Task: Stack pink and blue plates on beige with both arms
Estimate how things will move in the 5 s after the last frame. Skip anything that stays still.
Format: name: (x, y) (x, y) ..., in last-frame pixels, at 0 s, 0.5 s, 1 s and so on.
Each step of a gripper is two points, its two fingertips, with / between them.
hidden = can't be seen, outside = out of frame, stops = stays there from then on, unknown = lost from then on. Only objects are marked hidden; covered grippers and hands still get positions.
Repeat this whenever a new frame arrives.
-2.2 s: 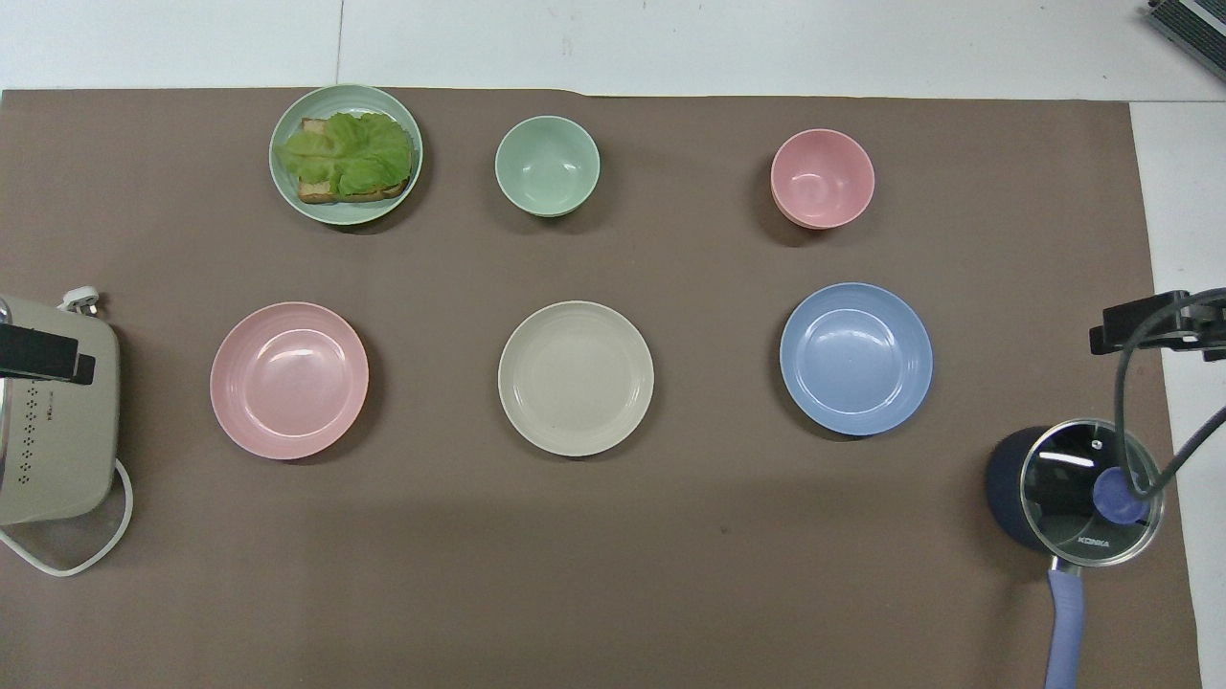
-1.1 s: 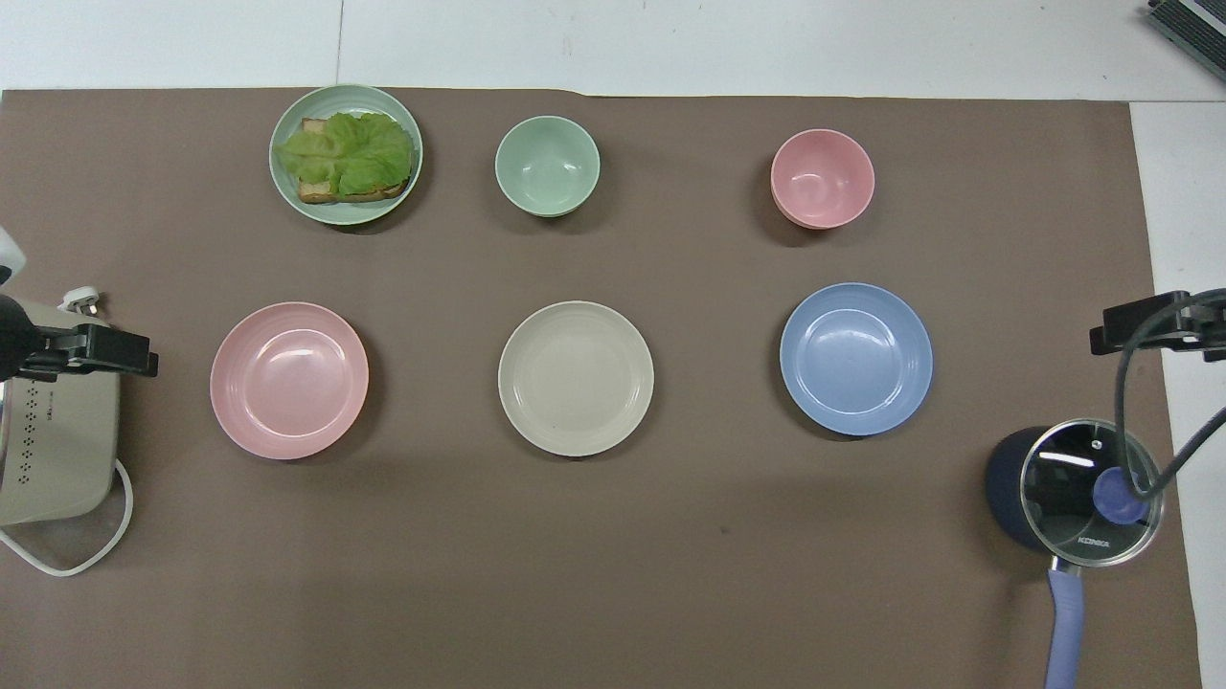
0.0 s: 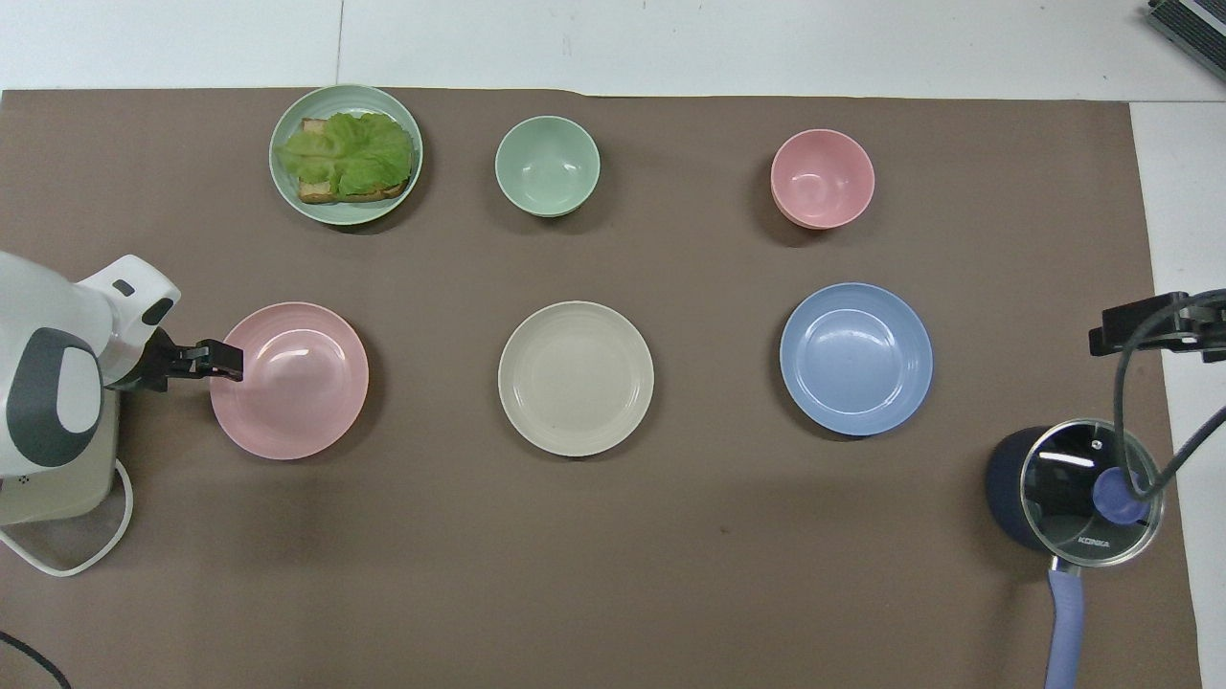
pink plate: (289, 379) (289, 379) (299, 377) (341, 365) (425, 344) (526, 337) (573, 355) (577, 361) (576, 368) stops
robot's left gripper: (235, 370)/(164, 381) (236, 384)/(198, 391) (222, 396)/(217, 397) (238, 383)/(235, 384) (349, 367)/(346, 368) (456, 371)/(453, 372) (506, 384)/(503, 386) (508, 389)/(505, 390) (507, 393)/(504, 394) (523, 383)/(481, 403) (506, 357)/(441, 382)
robot's right gripper: (1204, 349)/(1099, 342) (1205, 349)/(1100, 342) (1205, 349)/(1100, 342) (1207, 351)/(1101, 344) (1207, 351)/(1101, 344) (1208, 351)/(1102, 344) (1206, 352)/(1101, 345) (1206, 353)/(1101, 346) (1202, 356)/(1098, 349) (1153, 349)/(1057, 343) (1061, 343)/(980, 337)

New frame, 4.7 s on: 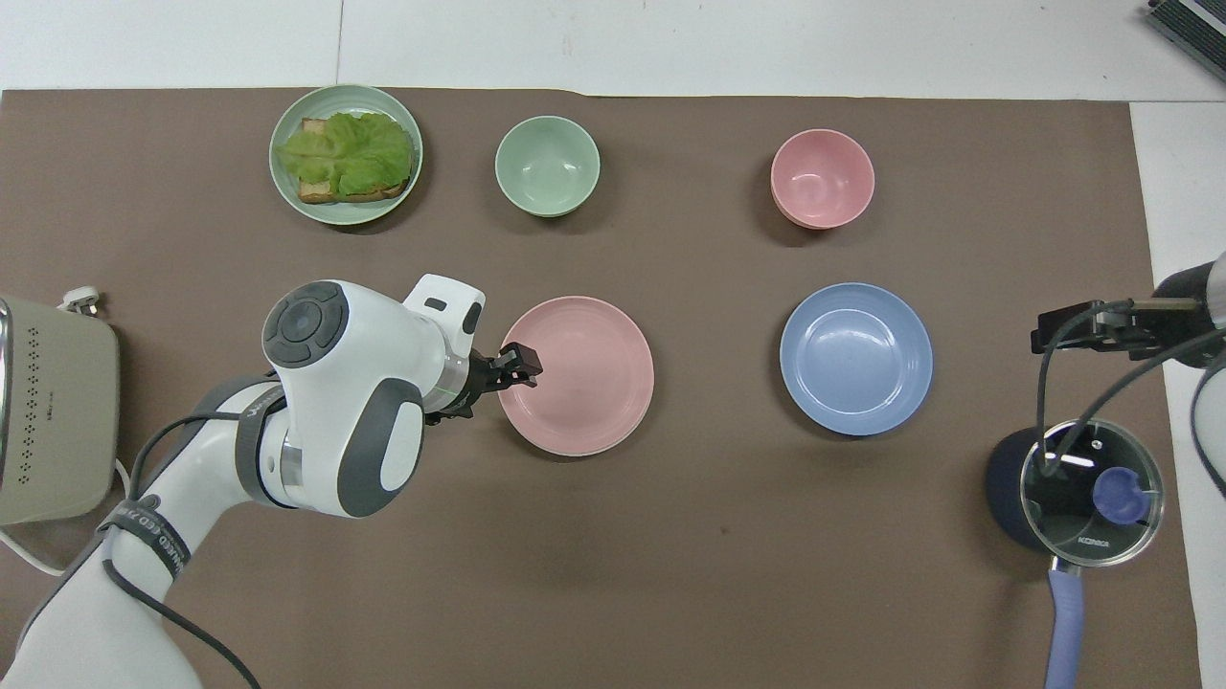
blue plate: (856, 358) (856, 358) (856, 358) (856, 358) (856, 350) (871, 347) (853, 340) (786, 332) (682, 335) (616, 353) (592, 366)
robot's left gripper: (528, 377)/(472, 404) (474, 338)/(406, 363) (317, 304)/(241, 327) (238, 309)/(154, 322) (186, 302)/(90, 312) (157, 306)/(55, 316) (139, 308)/(33, 319) stops
robot's right gripper: (1127, 348)/(1036, 342) (1037, 337)/(960, 331) (970, 358)/(905, 348) (959, 367)/(902, 356) (926, 359)/(917, 357) (942, 349)/(938, 348) (972, 333)/(968, 333) (869, 323)/(865, 323) (761, 323)/(757, 323) (697, 343)/(693, 343) (663, 357)/(659, 357)

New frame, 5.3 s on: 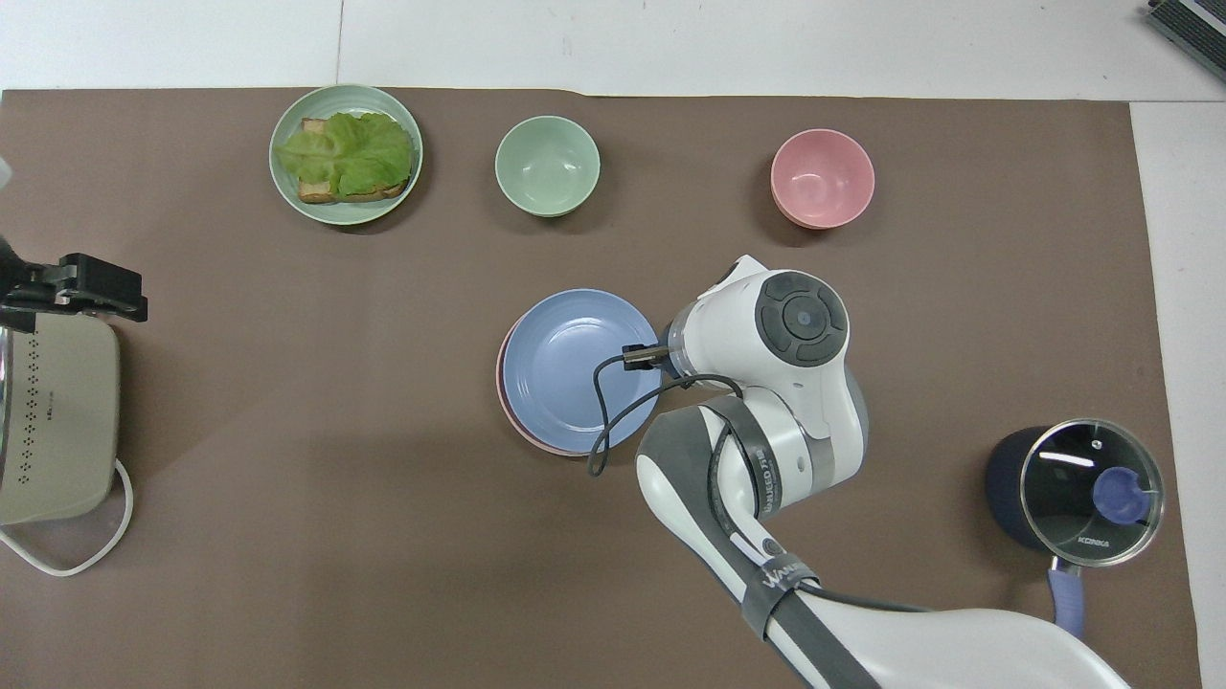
robot's right gripper: (659, 359)/(655, 360) (658, 357)/(654, 357) (681, 350)/(629, 354) (767, 312)/(696, 312) (874, 308)/(794, 302) (1008, 313)/(922, 301) (1091, 327)/(1001, 317) (1196, 343)/(1093, 336) (1207, 341)/(1100, 338) (1202, 342)/(1096, 344) (1197, 344)/(1092, 348)

